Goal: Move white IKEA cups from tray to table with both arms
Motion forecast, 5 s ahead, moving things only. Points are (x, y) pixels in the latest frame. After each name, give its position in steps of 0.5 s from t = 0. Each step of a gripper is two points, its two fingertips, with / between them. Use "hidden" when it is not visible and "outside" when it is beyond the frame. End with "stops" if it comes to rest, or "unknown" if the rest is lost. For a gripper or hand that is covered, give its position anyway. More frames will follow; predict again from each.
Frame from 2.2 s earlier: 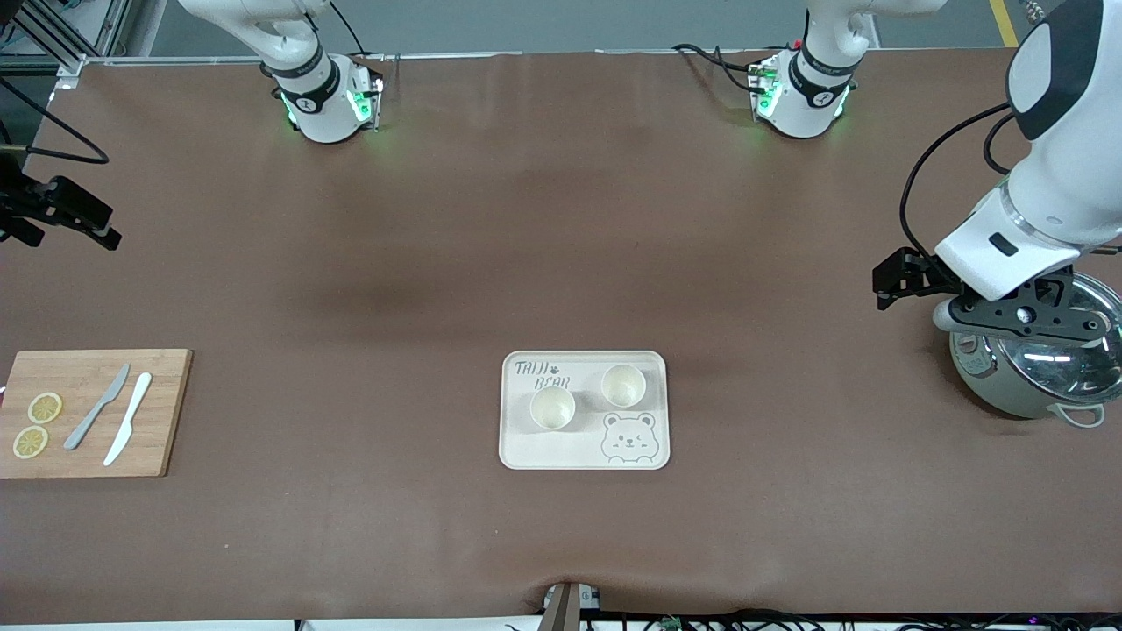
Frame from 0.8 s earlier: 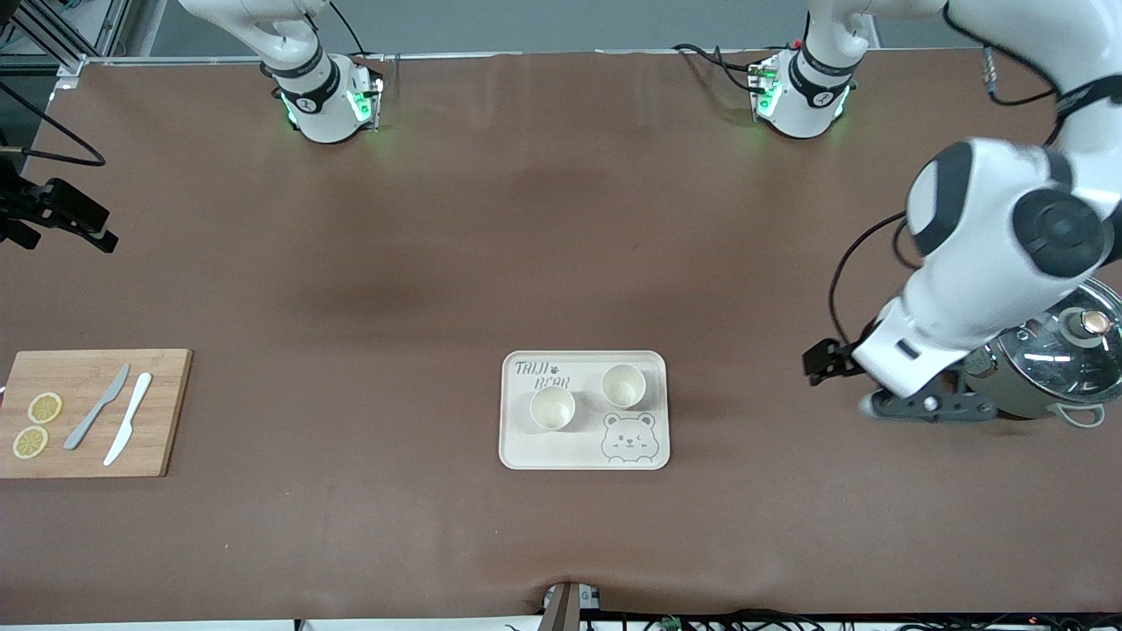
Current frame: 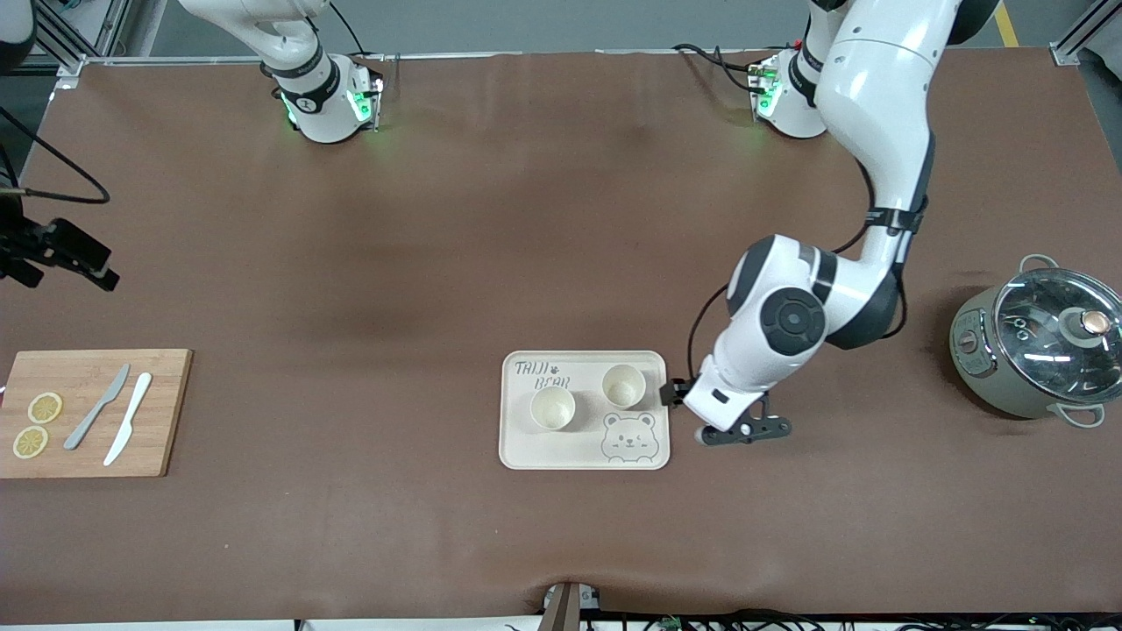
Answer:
white cup: (622, 386) (622, 386) (622, 386) (622, 386) (622, 386) (622, 386) (631, 387) (687, 361) (760, 324) (803, 317) (813, 323)
robot's left gripper: (675, 403)/(727, 397) (628, 391)/(677, 384) (625, 396)/(672, 388) (617, 395)/(664, 388) (613, 392)/(659, 385) (625, 391)/(644, 386) (639, 393)/(641, 392) (716, 353)/(718, 353) (780, 323)/(782, 323) (824, 323)/(826, 324) (823, 331)/(825, 332)
robot's right gripper: (42, 281)/(113, 284) (185, 342)/(247, 346) (342, 369)/(399, 378) (442, 380)/(495, 388) (476, 377)/(527, 382) (488, 390)/(537, 394) (492, 397)/(540, 402) (499, 397)/(547, 402) (510, 399)/(557, 404) (513, 398)/(559, 403) (525, 403)/(547, 405)

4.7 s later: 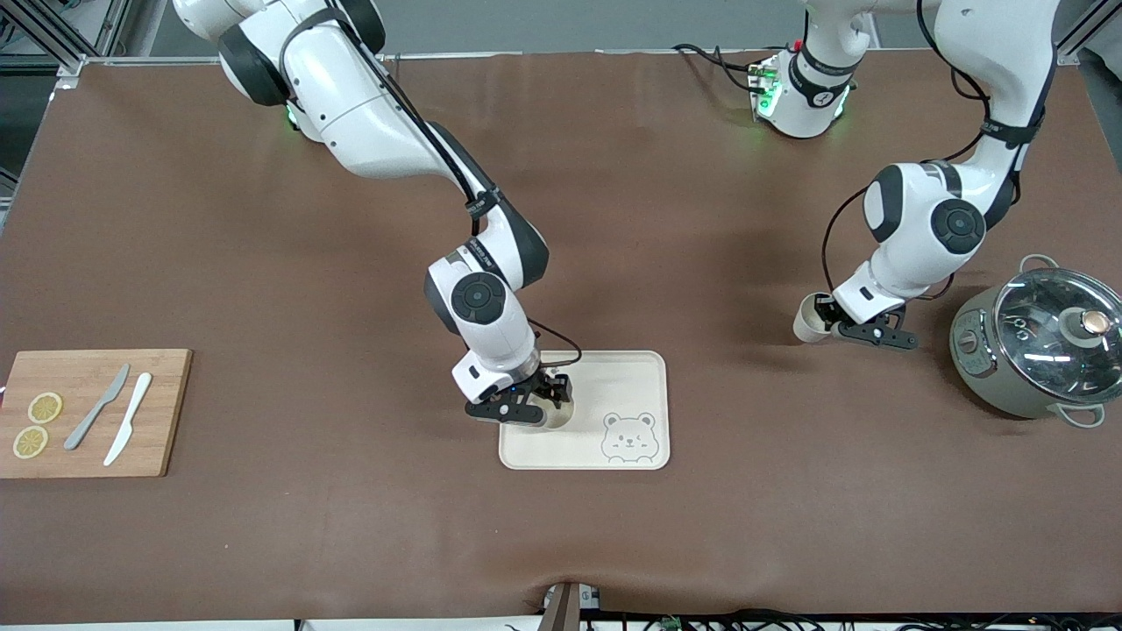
white cup: (550, 405) (552, 398) (544, 398) (480, 399) (366, 397) (343, 403) (327, 409) (323, 415) stops
robot's left gripper: (828, 327)/(830, 327) (822, 334)/(825, 334) (807, 330)/(842, 338) (814, 309)/(861, 319) (831, 307)/(881, 317) (868, 340)/(925, 346) (875, 349)/(937, 353) (879, 322)/(947, 329) (917, 256)/(992, 262) (902, 259)/(976, 266) (926, 257)/(1005, 268)
robot's right gripper: (516, 400)/(556, 404) (534, 404)/(539, 404) (536, 408)/(538, 408) (464, 400)/(466, 400) (337, 398)/(339, 398) (307, 413)/(308, 413) (313, 415)/(314, 415) (302, 425)/(304, 424) (293, 427)/(313, 423) (228, 419)/(282, 409) (95, 344)/(161, 337)

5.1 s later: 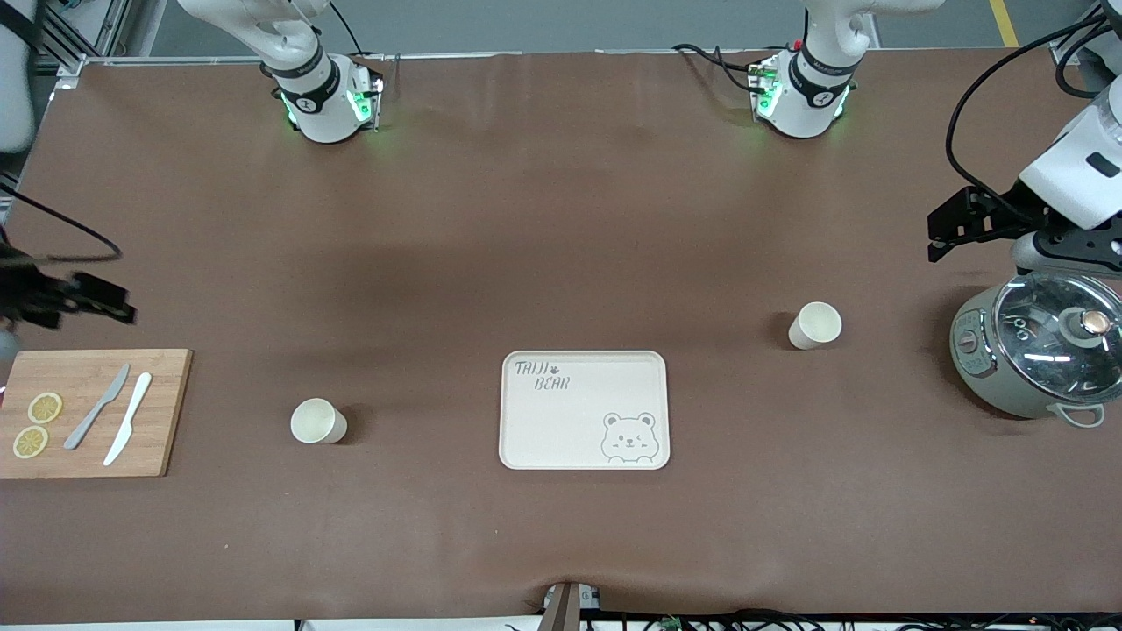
robot's left gripper: (932, 256)/(1013, 268) (928, 256)/(1010, 268) (920, 255)/(1001, 269) (925, 253)/(1006, 273) (917, 254)/(998, 274) (907, 258)/(986, 279) (898, 257)/(976, 279) (901, 263)/(981, 285) (906, 266)/(988, 288) (916, 273)/(999, 294) (917, 275)/(999, 295)
robot's right gripper: (64, 323)/(133, 319) outside/(69, 258) outside/(59, 256) outside/(34, 253) outside/(37, 253) outside/(34, 254) outside/(35, 254) outside/(36, 255) outside/(38, 257) outside/(44, 259) outside/(48, 259)

